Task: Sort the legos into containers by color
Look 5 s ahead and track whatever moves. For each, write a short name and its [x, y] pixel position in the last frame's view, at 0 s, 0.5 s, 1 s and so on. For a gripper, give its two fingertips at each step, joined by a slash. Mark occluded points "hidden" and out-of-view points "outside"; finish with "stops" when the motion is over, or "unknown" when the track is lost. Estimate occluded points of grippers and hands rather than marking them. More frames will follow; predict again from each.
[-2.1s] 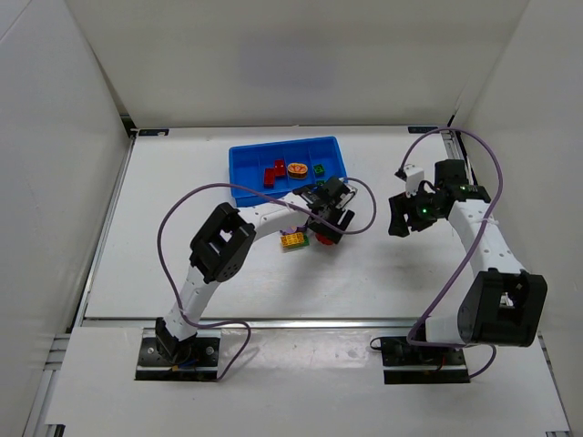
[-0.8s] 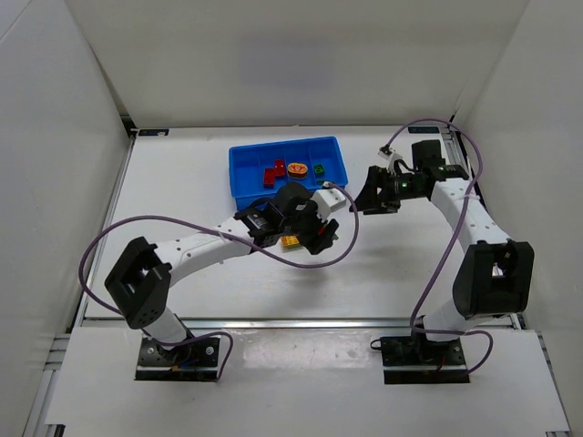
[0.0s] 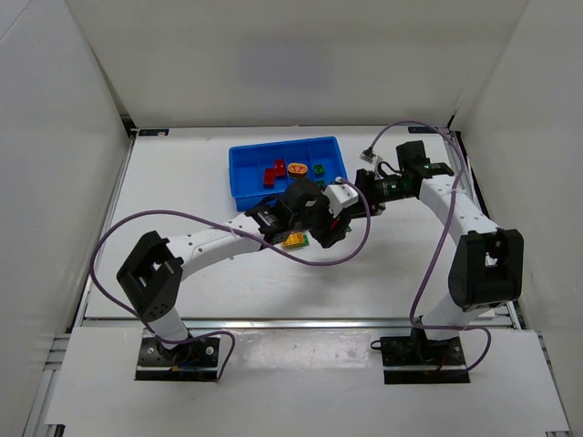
red rounded lego brick: [334, 223] [335, 221] [337, 218] [336, 217] [330, 226] [321, 236] [300, 211] [266, 169] [249, 147] [251, 147] hidden
small green lego piece: [346, 228] [347, 225] hidden hidden hidden [358, 172] [351, 165] [332, 164] [323, 171] [323, 180] [323, 180]
robot's left gripper: [333, 217]/[345, 236] [333, 213]/[346, 231] [336, 207]/[349, 226] [333, 210]/[347, 228] [332, 206]/[347, 225] [316, 241]/[329, 259] [287, 172]/[306, 185] [246, 147]/[267, 155] [243, 147]/[264, 155] [254, 144]/[273, 151] [263, 158]/[281, 163]
robot's right gripper: [337, 214]/[346, 216] [338, 214]/[344, 217] [339, 218]/[342, 219] [337, 218]/[340, 219] [339, 213]/[341, 215] [355, 189]/[359, 189] [345, 158]/[351, 157] [321, 173]/[328, 171] [319, 174]/[334, 168] [324, 172]/[341, 165] [354, 156]/[374, 149]

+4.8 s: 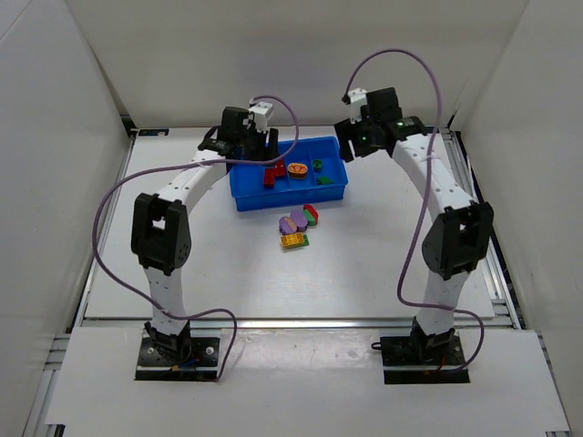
red rounded lego brick: hidden [272, 166] [276, 176] stops
yellow striped lego brick: [292, 239] [292, 239] [292, 239] [292, 239] [292, 239] [292, 239] [292, 239] [294, 242] [296, 245] [299, 244] [306, 226]
flat green lego plate: [296, 242] [296, 242] [296, 242] [296, 242] [296, 242] [296, 242] [296, 242] [297, 244] [300, 247] [303, 247] [311, 229]
robot's left gripper: [261, 154]/[279, 159] [264, 157]/[281, 162] [263, 159]/[284, 164] [262, 158]/[279, 176] [270, 245]/[274, 262] [271, 247]/[278, 263] [279, 233]/[285, 249] [285, 232]/[291, 249] [293, 241]/[297, 254] [292, 242]/[295, 253] [302, 232]/[307, 239]
robot's right gripper: [342, 156]/[361, 148] [354, 165]/[373, 157] [352, 170]/[371, 162] [351, 187]/[368, 177] [348, 207]/[361, 198] [352, 207]/[366, 196] [354, 206]/[368, 195] [355, 206]/[369, 194] [358, 207]/[372, 197] [359, 208]/[373, 198] [353, 207]/[367, 198]

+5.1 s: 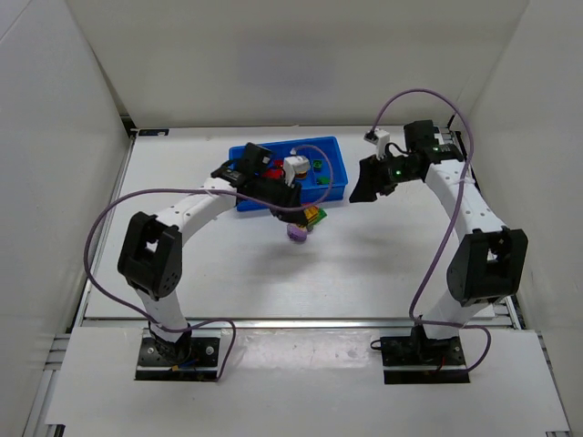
yellow striped lego brick: [309, 214] [309, 198] [311, 191] [314, 193] [316, 193] [317, 192] [314, 185] [308, 174] [284, 163] [278, 159] [291, 161]
flat green lego plate: [315, 218] [314, 202] [318, 194] [321, 195] [322, 196] [322, 195] [323, 200] [325, 211] stops
robot's left gripper: [304, 219]/[308, 224] [304, 204]/[305, 204] [309, 198]/[309, 198] [313, 199]/[313, 199] [313, 199]/[314, 199] [314, 196]/[315, 197] [313, 193]/[313, 193] [305, 177]/[307, 178] [275, 164]/[284, 165] [272, 162]/[281, 164] [284, 163]/[293, 164]
robot's right gripper: [350, 199]/[361, 193] [346, 181]/[346, 182] [337, 183]/[336, 185] [332, 183]/[331, 185] [327, 187]/[326, 188] [323, 191]/[322, 191] [324, 197]/[324, 196] [330, 212]/[330, 210] [332, 212]/[333, 209] stops

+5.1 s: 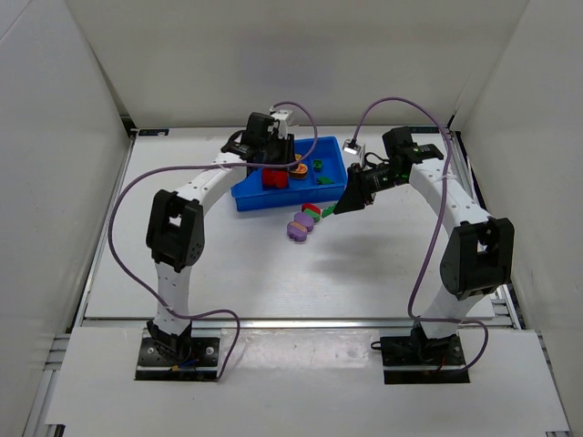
yellow striped lego brick: [294, 161] [300, 168] [303, 178] [303, 183] [303, 183] [303, 183] [303, 183] hidden hidden hidden hidden
flat green lego plate: [329, 210] [331, 210] [329, 193] [328, 169] [324, 163] [320, 169] stops
robot's left gripper: [287, 165]/[296, 166] [293, 170]/[302, 171] [291, 156]/[309, 160] [226, 103]/[251, 105] [219, 147]/[240, 145] [255, 193]/[275, 204] [272, 220]/[296, 235] [289, 214]/[312, 227] [289, 219]/[312, 231] [294, 224]/[311, 232] [294, 230]/[311, 240]
robot's right gripper: [333, 211]/[336, 208] [336, 210]/[338, 207] [336, 207]/[339, 204] [330, 157]/[336, 154] [325, 170]/[331, 166] [324, 173]/[339, 163] [359, 166]/[377, 157] [373, 179]/[393, 171] [376, 179]/[396, 171] [375, 179]/[395, 172] [368, 182]/[385, 175]

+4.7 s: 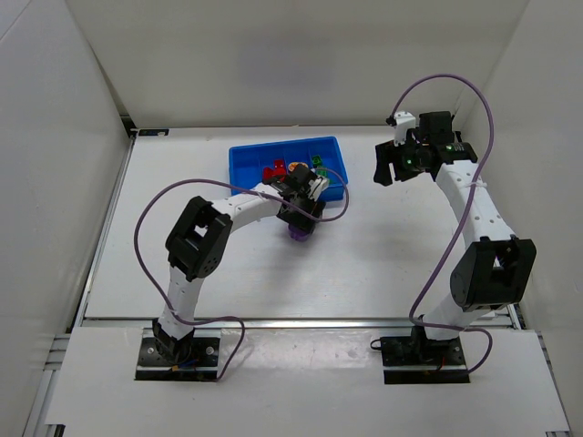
purple rounded lego stack: [301, 227] [310, 224] [315, 222] [320, 220] [320, 219] [320, 218] [319, 219] [312, 224] [304, 223] [295, 233] [283, 256]
red curved lego piece: hidden [321, 208] [328, 207] [334, 206] [334, 204] [334, 203] [335, 200] [344, 183] [346, 182] [346, 186] [346, 188]
green rounded lego brick: hidden [320, 215] [326, 213] [332, 212] [332, 211] [331, 210] [331, 206] [340, 189] [343, 188] [343, 192] [343, 195]
robot's left gripper: [294, 224]/[311, 233] [297, 221]/[312, 234] [306, 218]/[321, 233] [309, 217]/[323, 233] [309, 215]/[323, 230] [308, 213]/[323, 229] [307, 214]/[321, 229] [298, 221]/[313, 236] [290, 219]/[306, 232] [286, 228]/[302, 239] [277, 231]/[297, 236]
robot's right gripper: [375, 179]/[395, 172] [353, 196]/[367, 192] [342, 195]/[348, 200] [336, 198]/[341, 203] [335, 201]/[340, 206] [333, 205]/[335, 207] [333, 202]/[335, 204] [349, 179]/[350, 180] [348, 185]/[350, 186] [348, 187]/[350, 188] [348, 193]/[349, 195]

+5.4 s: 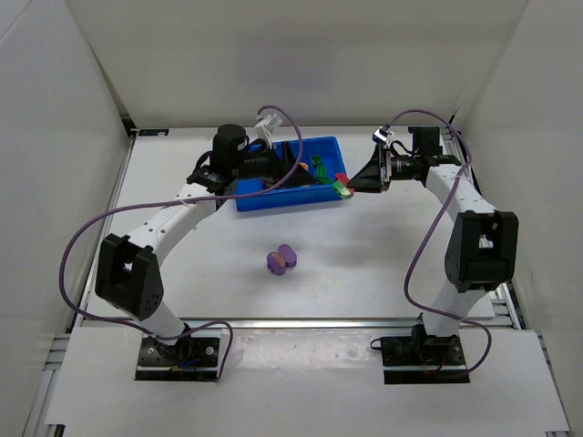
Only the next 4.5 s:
red curved lego piece: [344, 182] [333, 172] [328, 173] [325, 174] [323, 177] [321, 181] [329, 175] [342, 167] [366, 170] [381, 180]
green rounded lego brick: [342, 189] [329, 179] [327, 181] [325, 183] [323, 186] [321, 188] [317, 205] [311, 195] [316, 174] [325, 168]
robot's left gripper: [301, 178]/[315, 180] [310, 179]/[321, 178] [315, 179]/[322, 179] [315, 180]/[322, 180] [316, 182]/[320, 182] [315, 186]/[319, 186] [308, 212]/[312, 211] [296, 203]/[302, 205] [310, 164]/[318, 166] [317, 167]/[326, 168]
robot's right gripper: [346, 184]/[347, 188] [334, 174]/[334, 177] [327, 175]/[327, 178] [326, 176]/[326, 179] [326, 176]/[326, 179] [325, 177]/[325, 180] [335, 170]/[335, 173] [340, 165]/[341, 167] [377, 165]/[379, 166] [383, 178]/[386, 180]

